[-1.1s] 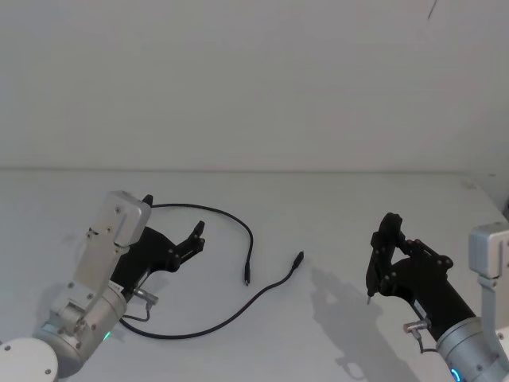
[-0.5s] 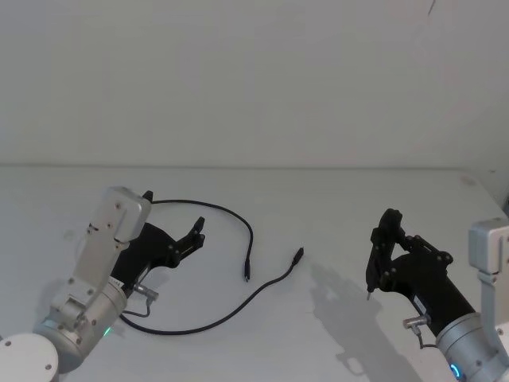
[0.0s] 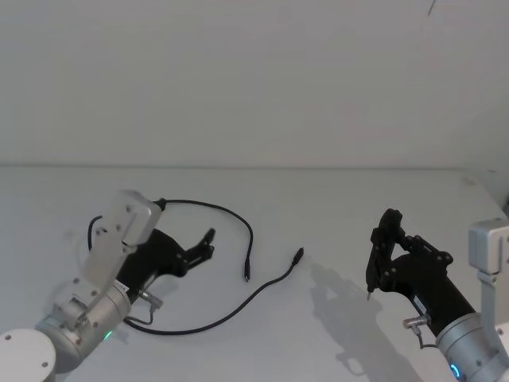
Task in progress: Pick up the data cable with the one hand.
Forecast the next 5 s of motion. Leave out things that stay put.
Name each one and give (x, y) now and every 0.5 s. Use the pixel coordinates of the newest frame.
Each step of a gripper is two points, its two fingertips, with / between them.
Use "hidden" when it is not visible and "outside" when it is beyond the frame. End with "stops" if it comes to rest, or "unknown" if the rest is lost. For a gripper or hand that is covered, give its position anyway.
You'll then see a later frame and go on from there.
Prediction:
black data cable: (191, 268) (191, 268) (191, 268) (191, 268) (191, 268) (192, 268) (193, 269) (191, 267) (177, 267) (172, 268) (171, 267)
black voltage tester pen: (382, 251) (382, 251) (382, 253) (382, 255) (382, 255) (382, 255) (382, 255) (382, 255) (381, 252) (370, 223) (345, 199)
left gripper: (164, 200)/(213, 229) (197, 240)/(238, 279) (213, 257)/(252, 293) (228, 275)/(266, 308) (243, 284)/(277, 311) (256, 291)/(278, 308) (269, 295)/(272, 299) (262, 294)/(265, 300) (235, 300)/(238, 306) (225, 304)/(228, 310) (222, 303)/(225, 310)
right gripper: (377, 232)/(396, 230) (377, 232)/(396, 231) (377, 234)/(396, 232) (377, 236)/(396, 234) (377, 236)/(396, 234) (377, 236)/(396, 234) (377, 236)/(396, 234) (377, 236)/(396, 234) (376, 233)/(395, 232) (368, 205)/(387, 204) (346, 180)/(364, 179)

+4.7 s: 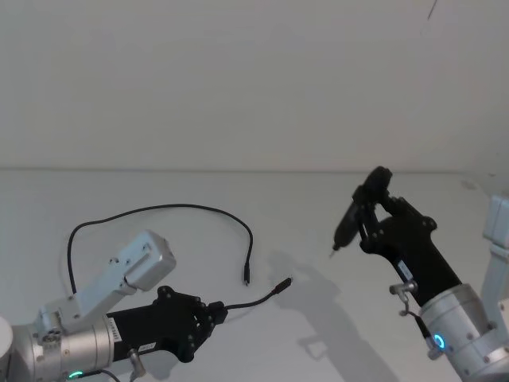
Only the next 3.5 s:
black voltage tester pen: (360, 208) (336, 193) (329, 209) (324, 222) (321, 233) (317, 239) (316, 238) (315, 236)
right gripper: (360, 190)/(379, 189) (336, 173)/(354, 173) (328, 189)/(346, 189) (322, 203)/(340, 203) (319, 214)/(336, 215) (315, 220)/(332, 221) stops

